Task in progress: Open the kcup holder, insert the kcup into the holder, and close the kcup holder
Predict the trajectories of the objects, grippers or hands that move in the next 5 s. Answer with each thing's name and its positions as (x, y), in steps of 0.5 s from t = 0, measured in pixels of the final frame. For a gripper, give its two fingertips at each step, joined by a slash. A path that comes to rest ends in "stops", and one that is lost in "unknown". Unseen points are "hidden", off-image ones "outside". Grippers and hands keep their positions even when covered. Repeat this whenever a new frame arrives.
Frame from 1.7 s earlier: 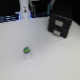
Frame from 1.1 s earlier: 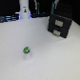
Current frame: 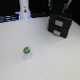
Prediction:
black k-cup drawer with silver handle: (60, 21) (60, 21) (60, 21) (60, 21) (60, 21) (60, 21) (60, 22) (60, 23) (59, 25) (58, 28) (58, 31)
robot gripper: (51, 10)/(63, 13) (54, 12)/(65, 15) (55, 15)/(66, 19) (55, 21)/(65, 24) (54, 24)/(64, 27) (54, 25)/(63, 27) (55, 25)/(63, 28) (54, 27)/(62, 30) (53, 31)/(61, 34) (52, 35)/(61, 39) (50, 39)/(60, 44)

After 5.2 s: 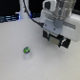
robot gripper: (49, 41)/(59, 47) (46, 40)/(59, 49) (42, 39)/(54, 51) (38, 39)/(46, 55) (34, 40)/(38, 57) (31, 42)/(33, 58) (25, 45)/(26, 61) (25, 46)/(25, 62) (26, 47)/(26, 61) (26, 48)/(27, 60) (26, 49)/(27, 59)

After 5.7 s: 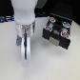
white k-cup with green lid: hidden hidden (35, 35) (44, 24) (52, 18) (58, 17) (61, 18) (61, 20) (60, 21) (59, 21) (58, 22)
robot gripper: (26, 51)/(27, 57) (29, 42)/(30, 49) (35, 32)/(37, 40) (43, 22)/(47, 27) (50, 17)/(56, 21) (56, 15)/(62, 18) (58, 16)/(65, 19) (58, 18)/(65, 21) (57, 19)/(64, 22) (56, 19)/(63, 22) (55, 20)/(62, 23)

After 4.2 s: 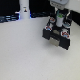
white k-cup with green lid: (60, 20) (58, 21) (58, 22) (58, 24) (58, 27) (58, 28) (58, 28) (58, 28) (58, 28) hidden hidden
robot gripper: (57, 19)/(63, 21) (55, 19)/(62, 22) (55, 21)/(62, 24) (55, 22)/(63, 25) (55, 22)/(65, 27) (54, 23)/(66, 29) (52, 26)/(65, 31) (50, 28)/(65, 34) (49, 31)/(65, 39) (49, 40)/(65, 47) (51, 44)/(65, 48)

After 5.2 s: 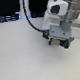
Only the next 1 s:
black k-cup drawer with silver handle: (58, 32) (58, 29) (60, 26)
robot gripper: (51, 45)/(65, 47) (53, 41)/(65, 42) (58, 36)/(69, 37)

